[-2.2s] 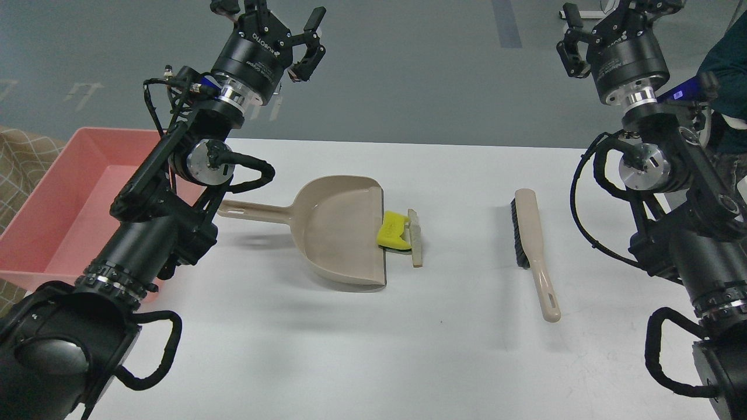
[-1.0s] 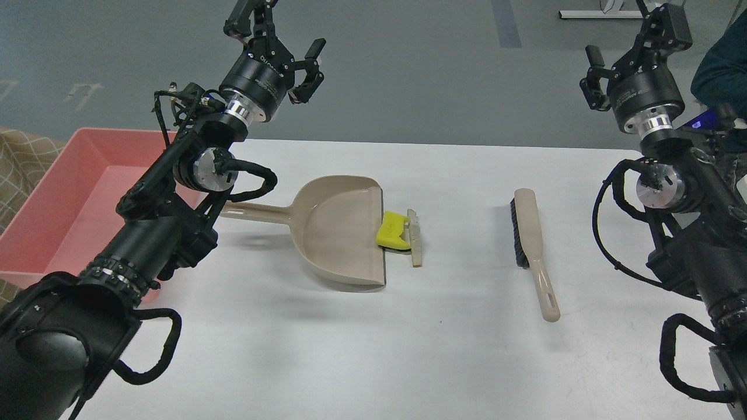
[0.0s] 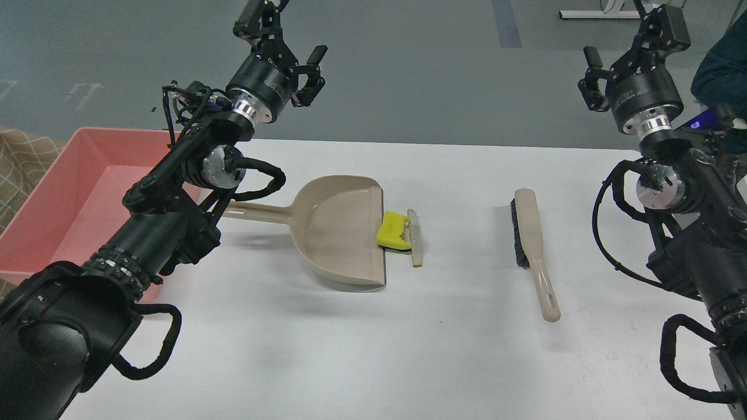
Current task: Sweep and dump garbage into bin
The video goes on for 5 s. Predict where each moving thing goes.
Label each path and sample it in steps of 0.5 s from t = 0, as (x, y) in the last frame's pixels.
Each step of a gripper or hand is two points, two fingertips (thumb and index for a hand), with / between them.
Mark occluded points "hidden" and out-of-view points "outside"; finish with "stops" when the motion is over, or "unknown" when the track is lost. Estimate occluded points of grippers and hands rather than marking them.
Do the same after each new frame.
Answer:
beige dustpan: (329, 226) (329, 226) (329, 226) (329, 226) (329, 226) (329, 226) (329, 226) (329, 226) (329, 224) (329, 211) (332, 199)
yellow sponge piece: (393, 231) (393, 231) (393, 231) (393, 231) (393, 231) (393, 231) (393, 231) (393, 231) (386, 226) (371, 208) (374, 196)
robot's left gripper: outside/(324, 46) outside/(345, 50) (288, 33)/(296, 83) (232, 126)/(231, 165) (241, 172)/(239, 207) (247, 199)/(246, 233) (238, 194)/(236, 228) (244, 186)/(243, 215) (254, 199)/(254, 208) (250, 198)/(250, 198) (254, 180)/(254, 180)
robot's right gripper: outside/(592, 44) outside/(584, 41) outside/(587, 41) outside/(588, 43) outside/(588, 46) (638, 0)/(592, 48) (639, 2)/(593, 49) (640, 2)/(594, 49) (643, 1)/(597, 48) outside/(608, 44) (608, 89)/(615, 128)

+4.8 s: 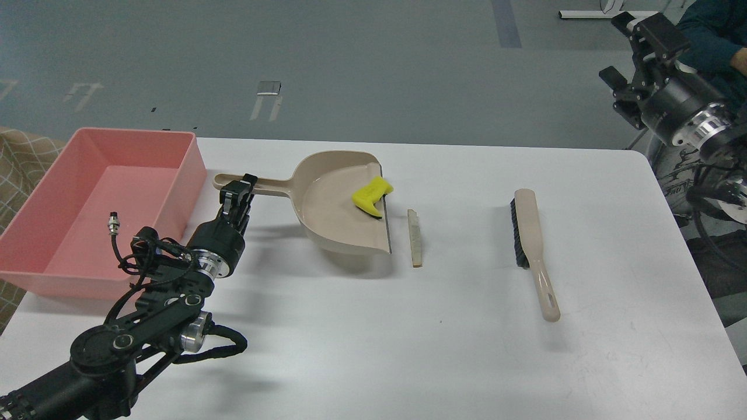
beige dustpan: (330, 199) (335, 198) (337, 197) (338, 197) (339, 199) (341, 200) (340, 200) (337, 202) (331, 211) (326, 217) (323, 227)
beige hand brush: (532, 247) (532, 247) (532, 247) (532, 247) (532, 247) (532, 247) (537, 248) (540, 237) (543, 239) (528, 247) (501, 250)
yellow sponge piece: (371, 196) (378, 196) (379, 194) (380, 194) (382, 196) (383, 198) (382, 197) (379, 200) (374, 209) (368, 216) (364, 224)
hand on the left: outside outside outside outside outside outside (743, 84)/(742, 98) outside outside outside (742, 210)/(738, 231)
robot's left gripper: (251, 181)/(251, 181) (256, 178)/(256, 178) (257, 176)/(257, 176) (259, 176)/(259, 176) (262, 180)/(262, 180) (261, 180)/(261, 180) (261, 178)/(261, 178) (257, 179)/(257, 179) (254, 189)/(254, 189) (252, 196)/(252, 196) (247, 204)/(247, 204)
robot's right gripper: (616, 25)/(605, 73) (622, 207)/(648, 236) (586, 260)/(622, 277) (554, 268)/(588, 281) (531, 264)/(561, 276) (523, 265)/(543, 274) (535, 278)/(537, 279) (537, 264)/(537, 264) (543, 267)/(543, 267) (538, 273)/(538, 273) (498, 279)/(498, 279)

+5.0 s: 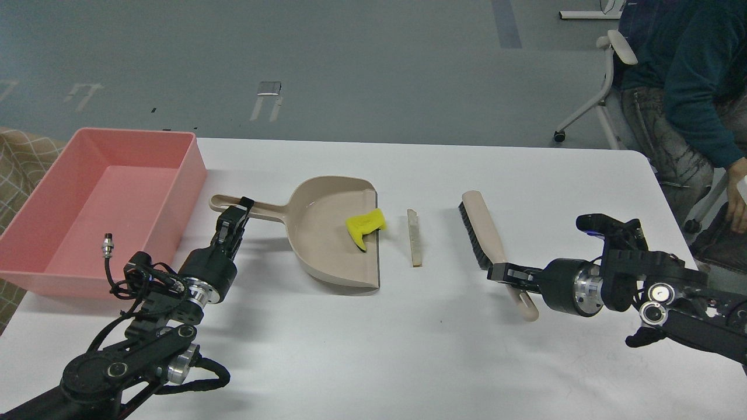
beige dustpan: (323, 229) (324, 230) (324, 231) (328, 231) (319, 194) (228, 117) (84, 113) (47, 138) (19, 120) (69, 44) (202, 59)
beige hand brush: (494, 249) (429, 243) (365, 237) (364, 208) (466, 192) (507, 216) (508, 222) (506, 223) (505, 224) (511, 225) (519, 229)
yellow sponge piece: (365, 226) (344, 232) (322, 237) (319, 238) (308, 205) (215, 132) (66, 128) (29, 146) (90, 191) (149, 222) (149, 222)
triangular bread slice: (414, 238) (381, 240) (348, 241) (343, 241) (334, 205) (246, 129) (103, 123) (68, 148) (104, 200) (119, 215) (119, 215)
hand on the left: (742, 210)/(738, 231) (729, 219)/(716, 234) (716, 227)/(694, 238) (709, 231)/(689, 242) outside (698, 232)/(696, 245) (713, 201)/(704, 221) (719, 151)/(714, 173) (715, 153)/(705, 180) (729, 154)/(719, 185) (731, 158)/(721, 185)
hand on the right: outside outside (712, 187)/(705, 202) (723, 192)/(715, 207) (709, 190)/(702, 204) (704, 191)/(698, 206) (720, 181)/(714, 202) (717, 150)/(710, 169) (703, 156)/(693, 175) (697, 157)/(689, 169) (699, 163)/(691, 172)
robot's left gripper: (248, 206)/(248, 206) (250, 210)/(250, 210) (254, 213)/(254, 213) (255, 216)/(255, 216) (237, 192)/(237, 192) (136, 118)/(136, 118) outside outside outside outside (139, 27)/(139, 27)
robot's right gripper: (491, 277)/(491, 277) (407, 270)/(407, 270) (351, 271)/(351, 271) (354, 238)/(354, 238) (462, 214)/(462, 214) (499, 247)/(499, 247) (496, 250)/(496, 250) (493, 251)/(493, 251) (491, 253)/(491, 253) (497, 253)/(497, 253) (510, 257)/(510, 257)

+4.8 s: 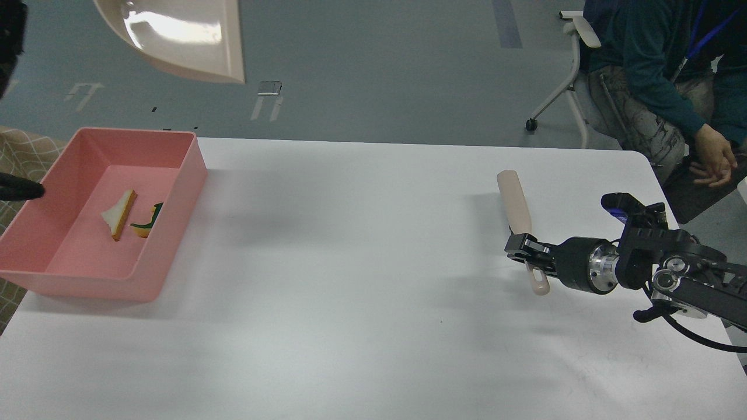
beige dustpan: (173, 23) (253, 120) (328, 212) (325, 220) stops
beige hand brush: (521, 228) (517, 232) (513, 238) (514, 239) (511, 245) (508, 249) (508, 247) (509, 245) (516, 249) (511, 254) (495, 256)
hand on the left: (731, 157)/(720, 184) (732, 158)/(721, 186) (734, 159)/(722, 187) (734, 159)/(722, 187) (704, 150)/(691, 175) (648, 139)/(637, 160) (572, 124)/(558, 142) (497, 108)/(480, 124) (458, 110)/(444, 127) (446, 120)/(436, 138) (449, 125)/(439, 142)
hand on the right: (698, 163)/(691, 171) (700, 163)/(692, 172) (702, 164)/(693, 173) (700, 164)/(691, 172) (672, 156)/(666, 167) (627, 142)/(618, 150) (557, 127)/(545, 137) (487, 113)/(473, 124) (452, 115)/(435, 130) (442, 123)/(429, 140) (446, 128)/(440, 143)
robot's left gripper: outside (227, 119)/(227, 119) (252, 186)/(252, 186) (252, 197)/(250, 205) (255, 191)/(248, 223) (260, 202)/(251, 233) (257, 202)/(249, 233) (254, 219)/(246, 250) (250, 234)/(246, 265) (234, 230)/(234, 263) (214, 218)/(219, 252)
robot's right gripper: (509, 254)/(509, 254) (511, 259)/(511, 259) (500, 266)/(500, 266) (503, 269)/(503, 269) (500, 267)/(507, 272) (501, 271)/(509, 278) (497, 264)/(497, 264) (496, 264)/(496, 265) (506, 268)/(508, 276) (518, 263)/(522, 283) (553, 239)/(558, 272)

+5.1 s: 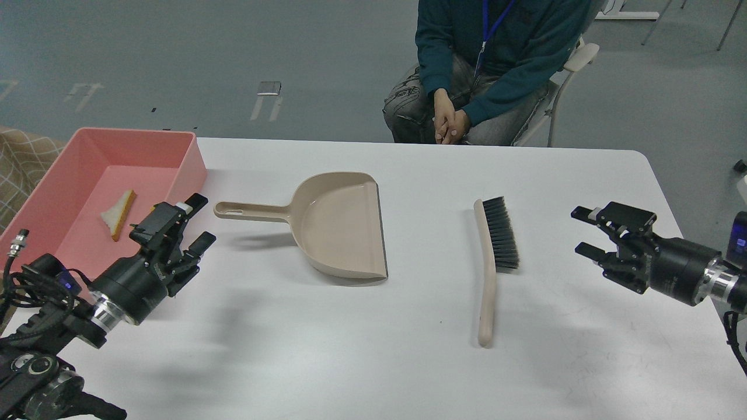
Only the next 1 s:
hand on the left: (451, 126)/(441, 142) (435, 120)/(426, 139) (432, 121)/(425, 140)
hand on the right: (448, 128)/(442, 144) (427, 124)/(416, 134) (421, 125)/(409, 138)
robot's left gripper: (207, 207)/(215, 242) (133, 51)/(164, 98) outside/(214, 18)
robot's right gripper: (567, 224)/(570, 257) (696, 65)/(672, 114) outside/(709, 13)

